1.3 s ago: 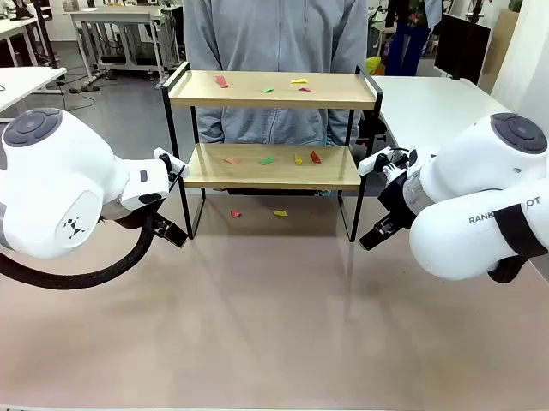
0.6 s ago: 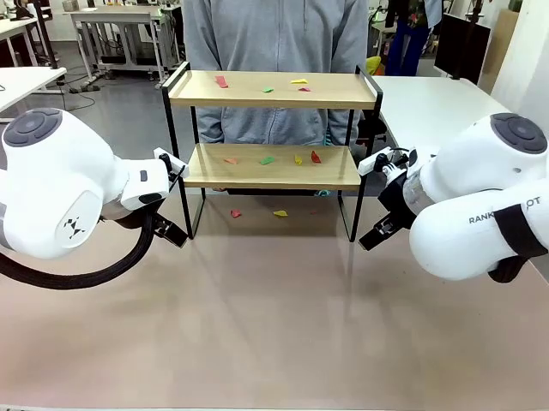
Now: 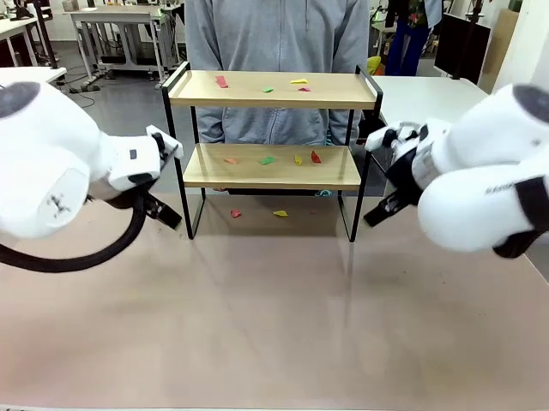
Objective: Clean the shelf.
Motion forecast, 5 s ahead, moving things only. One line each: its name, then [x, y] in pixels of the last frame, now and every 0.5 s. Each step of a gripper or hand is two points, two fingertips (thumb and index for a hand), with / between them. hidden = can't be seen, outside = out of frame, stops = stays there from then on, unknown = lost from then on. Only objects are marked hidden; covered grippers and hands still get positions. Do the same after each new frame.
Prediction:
turquoise microfiber duster: [328, 170] [328, 170] [328, 170] [328, 170] [328, 170] [328, 170] [328, 170] [328, 170] [328, 170] [328, 170] [352, 146]
robot's left gripper: [176, 229]/[147, 210] [153, 185]/[139, 168] [110, 192]/[117, 172] [110, 194]/[118, 173] [99, 184]/[108, 167] [82, 174]/[99, 157] [75, 175]/[93, 154] [72, 169]/[89, 147] [62, 165]/[80, 143] stops
robot's right gripper: [393, 205]/[364, 223] [433, 150]/[410, 169] [464, 154]/[456, 177] [462, 159]/[455, 182] [472, 155]/[467, 175] [484, 161]/[488, 178] [489, 158]/[492, 175] [492, 155]/[494, 172] [496, 151]/[498, 167] stops

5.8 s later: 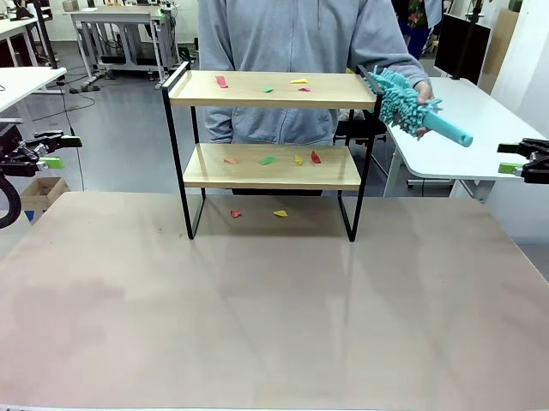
hand on the right: [420, 103]/[418, 134] [419, 107]/[416, 139] [417, 108]/[414, 139] [414, 108]/[412, 138] stops
robot's right gripper: [496, 151]/[498, 168] [496, 151]/[498, 168] [496, 152]/[498, 168] [526, 115]/[527, 130] [540, 78]/[520, 85] [505, 102]/[475, 110] [508, 100]/[479, 109] [477, 100]/[442, 109] [463, 128]/[428, 137] [458, 142]/[424, 150] [439, 146]/[434, 147]

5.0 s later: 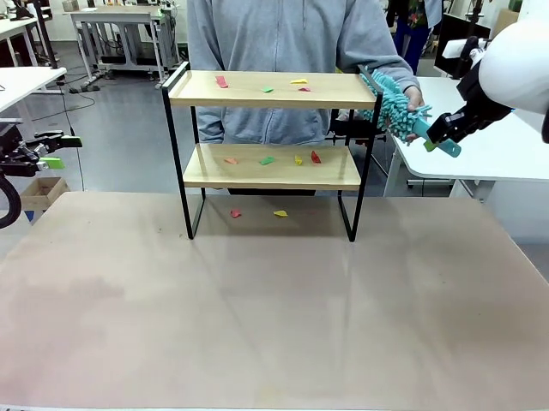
turquoise microfiber duster: [403, 110] [406, 110] [401, 119] [402, 119] [404, 121] [407, 122] [488, 142] [517, 216] [504, 236] [492, 256] [479, 276]
hand on the right: [410, 109]/[408, 139] [413, 108]/[411, 140] [431, 97]/[419, 145] outside outside outside outside outside outside outside outside
robot's right gripper: [439, 146]/[434, 147] [441, 145]/[434, 147] [440, 144]/[435, 145] [441, 145]/[436, 146] [440, 148]/[435, 148] [450, 145]/[445, 146] outside outside outside outside outside

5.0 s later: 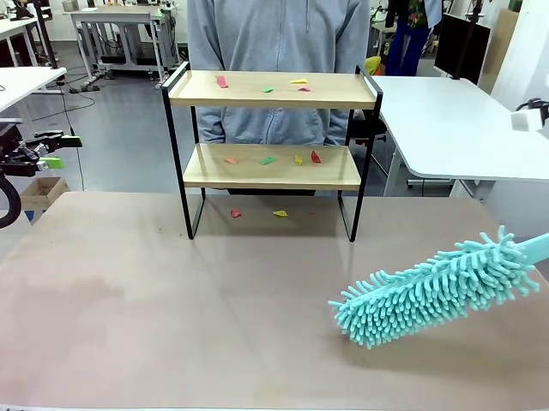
turquoise microfiber duster: [479, 276] [479, 276] [479, 276] [479, 276] [467, 273] [407, 261] [347, 249] [302, 240] [281, 235] [261, 231] [249, 228]
hand on the left: outside [259, 187]/[255, 199] [260, 195]/[253, 209] [261, 196]/[253, 211] [262, 196]/[253, 211] outside outside outside outside outside outside
robot's right gripper: outside outside outside outside outside [492, 238]/[493, 241] [390, 253]/[386, 255] [382, 256]/[378, 259] [348, 269]/[344, 271] [297, 262]/[291, 263] [282, 262]/[276, 262]

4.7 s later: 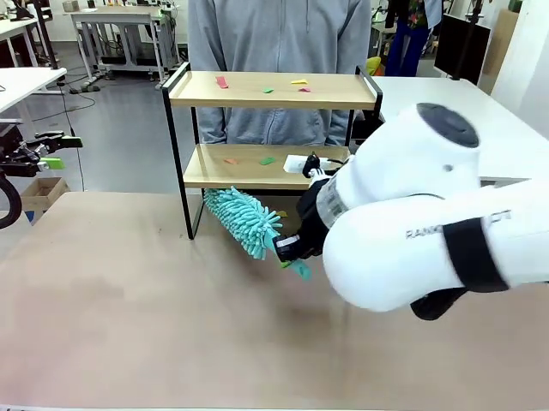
turquoise microfiber duster: [252, 229] [247, 227] [242, 225] [240, 220] [230, 221] [218, 223] [207, 225] [210, 223] [212, 221] [228, 219] [257, 216]
robot's right gripper: [287, 262]/[281, 262] [282, 263]/[277, 263] [263, 261]/[258, 261] [251, 246]/[245, 245] [237, 251]/[231, 250] [230, 263]/[224, 262] [210, 259]/[204, 258] [211, 254]/[205, 253] [215, 259]/[209, 258] [221, 256]/[215, 255] [251, 249]/[246, 248]

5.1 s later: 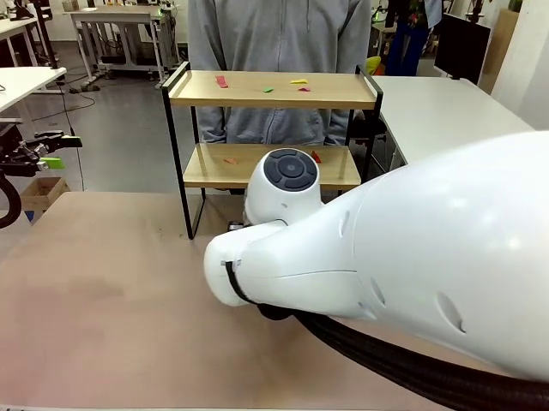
turquoise microfiber duster: [263, 215] [314, 214] [342, 213] [346, 215] [347, 214] [337, 214] [326, 225] [354, 244] [412, 251] [433, 267] [442, 273]
robot's right gripper: [259, 249]/[254, 248] [308, 247]/[303, 246] [352, 245]/[346, 244] [350, 245]/[345, 244] [356, 234]/[350, 233] [351, 231]/[345, 231] [371, 236]/[366, 237] [410, 259]/[407, 261] [489, 254]/[487, 256] [533, 275]/[532, 278] [532, 275]/[532, 278]

